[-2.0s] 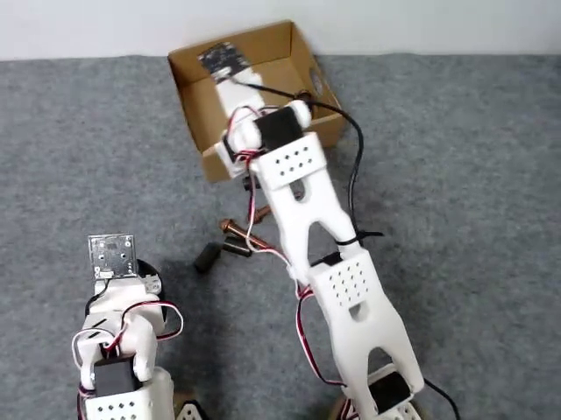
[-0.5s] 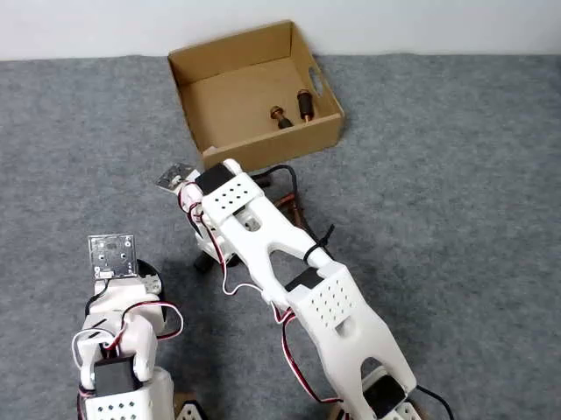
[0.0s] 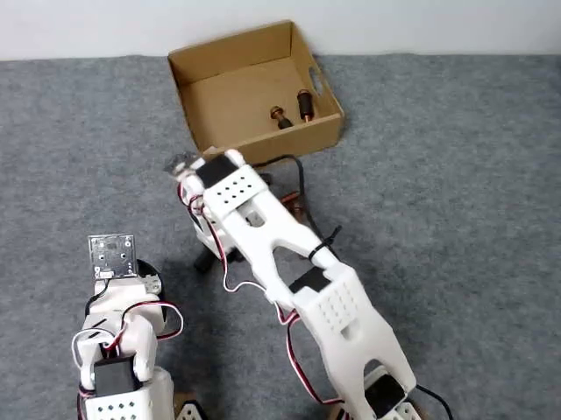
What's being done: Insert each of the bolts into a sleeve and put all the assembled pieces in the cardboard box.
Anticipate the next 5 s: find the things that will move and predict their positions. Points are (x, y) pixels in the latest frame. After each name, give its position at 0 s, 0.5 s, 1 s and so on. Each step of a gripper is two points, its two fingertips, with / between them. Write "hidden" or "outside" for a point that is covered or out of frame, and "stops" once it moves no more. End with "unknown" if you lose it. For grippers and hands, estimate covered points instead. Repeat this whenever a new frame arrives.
black sleeve: hidden hidden hidden hidden (427, 285) (428, 283) (428, 283) (428, 283) (420, 282) (402, 272) (349, 263)
copper bolt: hidden (247, 236) (247, 236) (247, 236) (247, 236) (247, 236) (247, 236) (242, 240) (250, 226) (251, 215) (228, 217)
left gripper: (135, 261)/(142, 261) (144, 263)/(151, 264) (153, 239)/(160, 239) (170, 229)/(184, 228) (187, 218)/(207, 215) (204, 215)/(230, 208) (219, 228)/(246, 218) (225, 234)/(243, 227) (239, 215)/(253, 211) (239, 194)/(253, 190) (208, 198)/(228, 194)
right gripper: (234, 255)/(241, 240) (239, 229)/(251, 219) (342, 224)/(357, 220) (384, 259)/(404, 264) (412, 282)/(436, 293) (413, 280)/(437, 292) (413, 280)/(437, 292) (413, 280)/(437, 292) (406, 279)/(430, 290) (387, 271)/(413, 277) (336, 267)/(360, 263)

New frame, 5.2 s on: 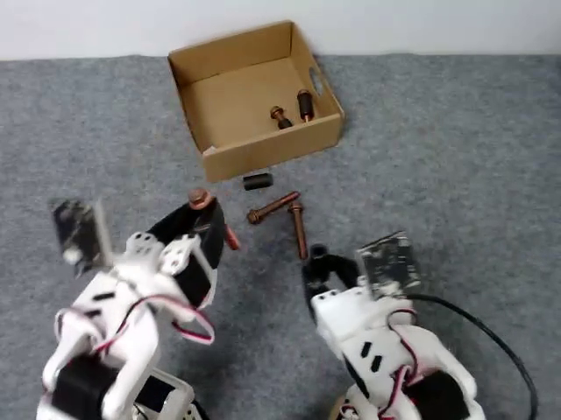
black sleeve: (319, 260) (275, 266) (276, 265) (274, 268) (277, 266) (310, 253) (308, 200) (304, 110) (286, 84) hidden hidden
copper bolt: (215, 219) (231, 230) (248, 231) (263, 257) (275, 262) (310, 248) (308, 194) (304, 107) (286, 81) (277, 106) (269, 120)
left gripper: (191, 205)/(214, 199) (205, 216)/(231, 213) (226, 216)/(251, 215) (245, 248)/(267, 252) (239, 248)/(280, 263) (172, 240)/(188, 244) (149, 259)/(156, 260) (144, 266)/(152, 266) (144, 266)/(152, 266) (144, 266)/(152, 266) (134, 266)/(142, 266)
right gripper: (307, 267)/(330, 259) (264, 272)/(285, 257) (263, 270)/(285, 253) (263, 273)/(281, 255) (267, 271)/(286, 252) (297, 254)/(321, 244) (295, 201)/(319, 198) (293, 116)/(314, 112) (277, 91)/(296, 87) (270, 116)/(288, 110) (259, 134)/(282, 125)

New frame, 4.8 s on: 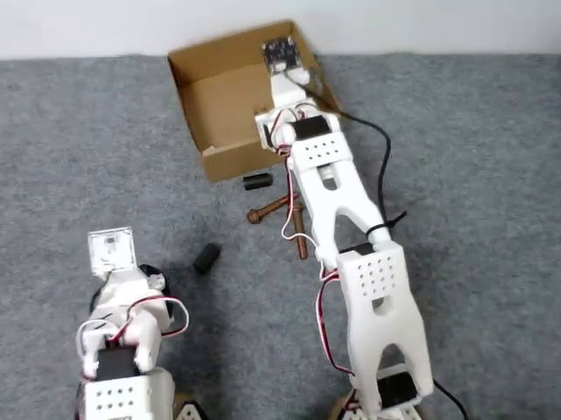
black sleeve: (207, 257) (207, 257) (207, 257) (207, 257) (207, 257) hidden (207, 257) (207, 257) (212, 255) (231, 234) (267, 216)
left gripper: (141, 266)/(149, 266) (124, 267)/(131, 266) (117, 269)/(124, 268) (115, 267)/(123, 266) (115, 267)/(123, 266) (115, 267)/(123, 266) (115, 267)/(123, 266) (115, 267)/(123, 266) (115, 267)/(123, 266) (124, 264)/(131, 263) (138, 258)/(146, 258)
right gripper: (265, 125)/(288, 116) (252, 148)/(273, 137) (238, 196)/(260, 187) (210, 234)/(235, 228) (188, 254)/(217, 251) (185, 263)/(215, 259) (191, 265)/(217, 259) (196, 261)/(217, 256) (203, 256)/(222, 252) (223, 233)/(241, 231) (258, 213)/(277, 215)

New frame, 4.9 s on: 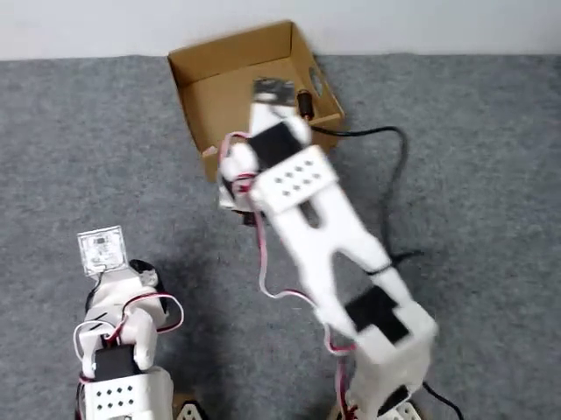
black sleeve: (249, 213) (304, 221) hidden (416, 286) (420, 286) (420, 286) (420, 286) (420, 286) (415, 283) (377, 272) (323, 272)
copper bolt: hidden (299, 230) (299, 230) (299, 230) (299, 230) (299, 230) (306, 224) (314, 217) (316, 213) (288, 219) (260, 228)
left gripper: (132, 261)/(140, 261) (160, 244)/(168, 244) (200, 227)/(212, 226) (244, 219)/(264, 219) (274, 210)/(299, 210) (287, 218)/(307, 218) (296, 212)/(314, 212) (307, 202)/(322, 203) (310, 193)/(325, 195) (281, 194)/(300, 196) (243, 208)/(268, 210)
right gripper: (240, 211)/(259, 211) (324, 244)/(343, 250) (381, 281)/(401, 292) (403, 278)/(425, 292) (407, 279)/(429, 294) (407, 279)/(429, 294) (406, 279)/(429, 294) (406, 279)/(429, 293) (400, 277)/(424, 290) (363, 270)/(387, 274) (310, 276)/(334, 269)

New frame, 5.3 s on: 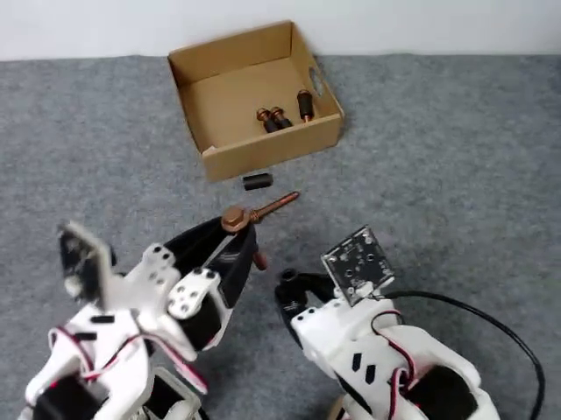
black sleeve: (292, 283) (282, 280) (273, 277) (267, 275) (273, 272) (299, 249) (319, 196) (275, 104) (252, 98) (245, 111) hidden
copper bolt: (245, 238) (246, 240) (247, 242) (250, 251) (267, 261) (299, 243) (320, 192) (275, 100) (251, 94) (244, 112) (241, 127)
left gripper: (224, 221)/(251, 224) (225, 225)/(251, 226) (226, 228)/(251, 229) (227, 241)/(253, 240) (222, 247)/(249, 254) (167, 220)/(176, 223) (155, 257)/(164, 258) (161, 262)/(169, 262) (158, 262)/(166, 262) stops
right gripper: (280, 290)/(302, 278) (270, 287)/(290, 272) (260, 284)/(279, 265) (254, 282)/(272, 261) (260, 276)/(279, 258) (288, 245)/(312, 237) (305, 197)/(330, 199) (262, 111)/(285, 105) (242, 105)/(261, 98) (238, 118)/(257, 109) (242, 123)/(266, 112)

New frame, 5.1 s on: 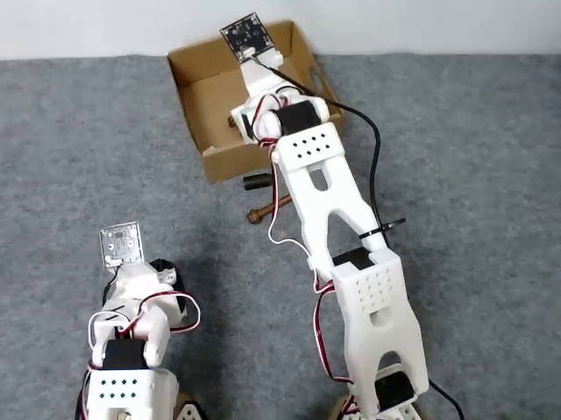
copper bolt: (240, 130) (234, 136) (227, 140) hidden (227, 140) hidden (227, 140) (227, 140) (227, 140) (227, 140) hidden
black sleeve: (258, 181) (258, 181) (258, 181) hidden hidden hidden hidden (307, 180) hidden hidden hidden
left gripper: (155, 261)/(163, 261) (155, 261)/(163, 261) (155, 262)/(163, 262) (155, 262)/(163, 262) (155, 262)/(163, 262) (155, 262)/(163, 262) (155, 262)/(163, 262) (155, 259)/(163, 259) (169, 243)/(181, 244) (191, 219)/(207, 226) (202, 204)/(220, 220)
right gripper: (243, 124)/(267, 113) (253, 167)/(270, 150) (258, 195)/(268, 171) (258, 195)/(262, 172) (257, 190)/(259, 175) (252, 182)/(259, 170) (259, 167)/(273, 160) (298, 179)/(317, 181) (352, 226)/(371, 234) (390, 261)/(409, 273) (402, 267)/(422, 282)

